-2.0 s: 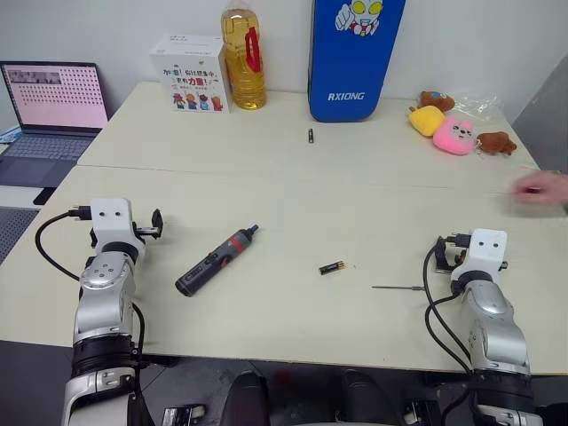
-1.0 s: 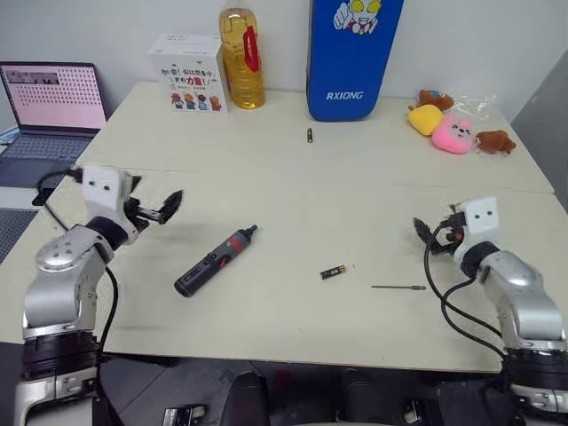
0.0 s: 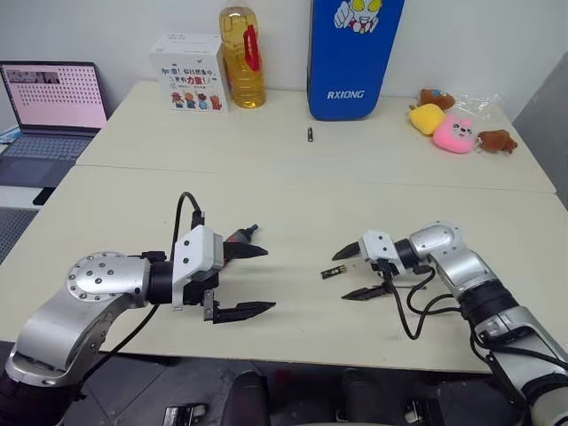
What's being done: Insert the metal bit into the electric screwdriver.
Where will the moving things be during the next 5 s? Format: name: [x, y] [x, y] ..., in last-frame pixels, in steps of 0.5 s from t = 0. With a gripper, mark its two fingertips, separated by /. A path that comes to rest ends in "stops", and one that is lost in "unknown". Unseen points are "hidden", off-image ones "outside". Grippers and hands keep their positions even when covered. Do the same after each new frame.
black and gold battery: [333, 272] [333, 273] [340, 256] hidden hidden hidden hidden [484, 208] stops
left gripper: [269, 253]/[276, 304] [271, 250]/[280, 302] [280, 241]/[287, 294] [343, 160]/[360, 209] [344, 171]/[363, 219] [312, 172]/[332, 217] [272, 175]/[293, 215] [233, 190]/[259, 218] [230, 217]/[252, 241] [228, 219]/[247, 239] [234, 223]/[249, 244]
right gripper: [341, 297]/[332, 259] [334, 280]/[331, 268] [338, 260]/[338, 253] [473, 184]/[480, 183] [479, 206]/[488, 206] [441, 202]/[456, 196] [393, 197]/[416, 184] [343, 241]/[355, 210] [320, 261]/[328, 223] [306, 261]/[318, 222] [295, 260]/[311, 222]

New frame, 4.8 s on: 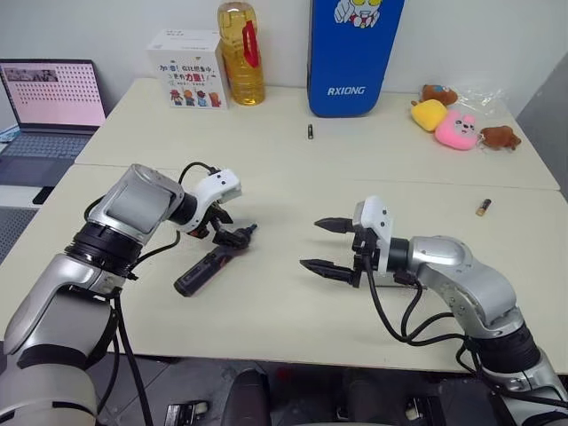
dark grey electric screwdriver: [216, 261] [216, 261] [216, 261] [214, 259] [247, 242] [289, 223] [322, 208] [320, 209] [316, 210] [316, 212] [316, 204]
long metal bit: [399, 288] [399, 288] [399, 288] [399, 288] [399, 288] [399, 288] [399, 288] [399, 288] [399, 288] [392, 277] [373, 183]
left gripper: [233, 222]/[247, 242] [237, 225]/[252, 247] [235, 228]/[256, 252] [236, 231]/[252, 246] [264, 215]/[279, 226] [299, 194]/[313, 204] [326, 178]/[341, 188] [325, 180]/[339, 190] [319, 181]/[334, 191] [319, 182]/[334, 191] [320, 173]/[335, 183]
right gripper: [299, 261]/[313, 223] [289, 259]/[307, 222] [287, 257]/[305, 220] [287, 255]/[305, 219] [320, 249]/[340, 214] [362, 242]/[383, 208] [402, 261]/[415, 224] [402, 301]/[399, 263] [393, 296]/[390, 279] [386, 278]/[387, 270] [371, 181]/[373, 177]

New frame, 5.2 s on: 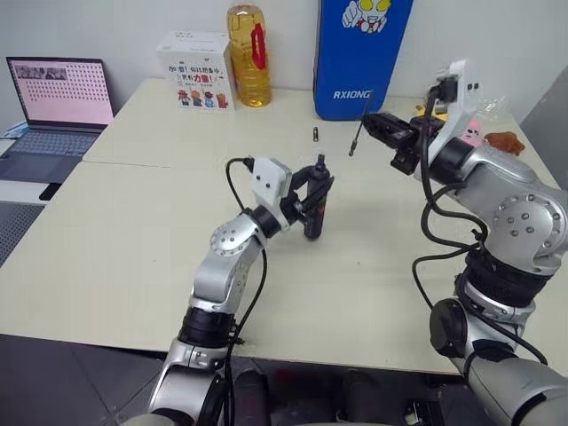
dark grey electric screwdriver: [317, 199] [335, 193] [335, 199] [334, 199] [334, 200] [334, 200] [347, 222] [343, 220] [346, 221] stops
long metal bit: [361, 122] [367, 99] [362, 99] [360, 104] [355, 111] [351, 117] [394, 99] [399, 103] [381, 130] [382, 134] [381, 137]
left gripper: [320, 168]/[335, 177] [340, 162]/[354, 171] [341, 168]/[355, 178] [340, 169]/[354, 179] [339, 170]/[353, 179] [340, 170]/[354, 179] [357, 190]/[369, 207] [353, 186]/[367, 204] [356, 188]/[369, 206] stops
right gripper: [362, 121]/[365, 116] [367, 97]/[370, 92] [361, 94]/[365, 90] [359, 100]/[362, 96] [354, 107]/[358, 103] [350, 114]/[353, 110] [397, 91]/[401, 88] [399, 96]/[404, 91] [381, 125]/[386, 120] [382, 128]/[387, 124] [382, 131]/[387, 126]

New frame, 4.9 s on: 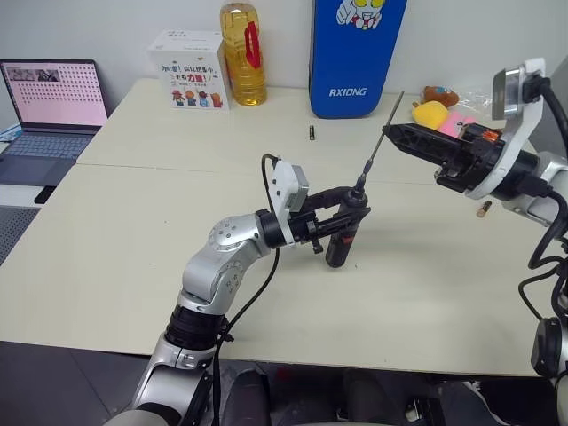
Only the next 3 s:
dark grey electric screwdriver: [347, 224] [347, 225] [347, 225] [345, 230] [343, 241] [299, 216] [248, 200]
long metal bit: [382, 137] [381, 138] [379, 139] [376, 149] [369, 178] [332, 160] [289, 158]
left gripper: [358, 191]/[371, 209] [357, 192]/[370, 209] [357, 193]/[370, 210] [356, 197]/[369, 216] [355, 210]/[367, 230] [314, 188]/[322, 208] [268, 177]/[272, 196]
right gripper: [382, 130]/[387, 126] [382, 132]/[386, 128] [379, 132]/[383, 129] [375, 146]/[379, 142] [369, 172]/[374, 167] [378, 193]/[387, 177] [370, 237]/[387, 206]

